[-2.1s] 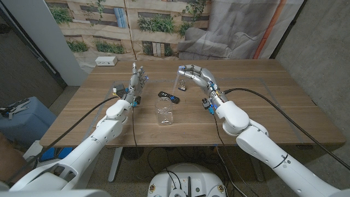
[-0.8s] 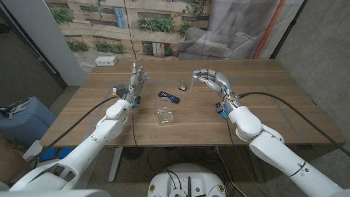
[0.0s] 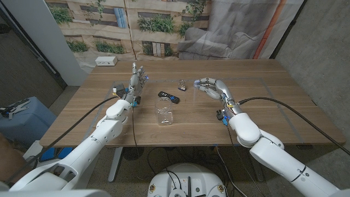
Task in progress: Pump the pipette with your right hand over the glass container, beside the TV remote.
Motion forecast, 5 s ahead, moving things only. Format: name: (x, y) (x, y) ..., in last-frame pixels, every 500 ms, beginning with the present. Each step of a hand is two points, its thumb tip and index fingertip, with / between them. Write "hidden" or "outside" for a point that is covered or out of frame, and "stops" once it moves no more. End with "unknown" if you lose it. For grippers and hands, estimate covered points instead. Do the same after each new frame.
clear plastic pipette: (195, 94) (195, 96) (195, 98) (194, 98) stops
right robot hand: (195, 85)/(195, 83) (195, 87)/(195, 84) (195, 89)/(195, 86) (194, 90)/(194, 87) stops

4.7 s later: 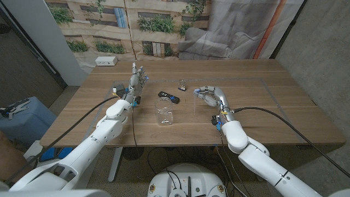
clear plastic pipette: (195, 101) (194, 100) (194, 99) (194, 98) (194, 97) (195, 97) (195, 97) (196, 95) (199, 92) (203, 86) (208, 80)
right robot hand: (195, 94)/(195, 91) (195, 92)/(195, 89) (194, 91)/(194, 88) (194, 90)/(194, 87) (195, 90)/(195, 87) (196, 90)/(196, 86) (196, 89)/(196, 86) (197, 87)/(197, 84) (200, 84)/(199, 81) (204, 79)/(203, 76) (209, 74)/(208, 72)

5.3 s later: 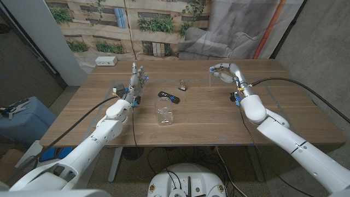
clear plastic pipette: (211, 78) (213, 76) (215, 76) (217, 76) (218, 77) (220, 79) (220, 81) (220, 83) (219, 85) (219, 87) (218, 88)
right robot hand: (211, 72)/(210, 70) (213, 70)/(211, 68) (213, 70)/(211, 68) (214, 72)/(212, 70) (215, 73)/(213, 71) (215, 76)/(214, 74) (215, 78)/(213, 77) (214, 81)/(212, 80) (212, 85)/(211, 83) (211, 87)/(211, 85) (210, 88)/(209, 86)

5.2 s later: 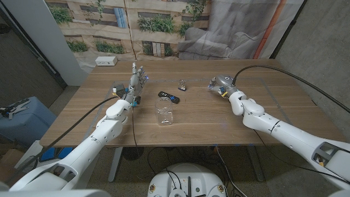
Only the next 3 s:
right robot hand: (210, 88)/(209, 86) (210, 90)/(209, 86) (209, 92)/(209, 85) (209, 94)/(209, 85) (210, 93)/(210, 83) (210, 89)/(210, 78) (211, 83)/(212, 73)

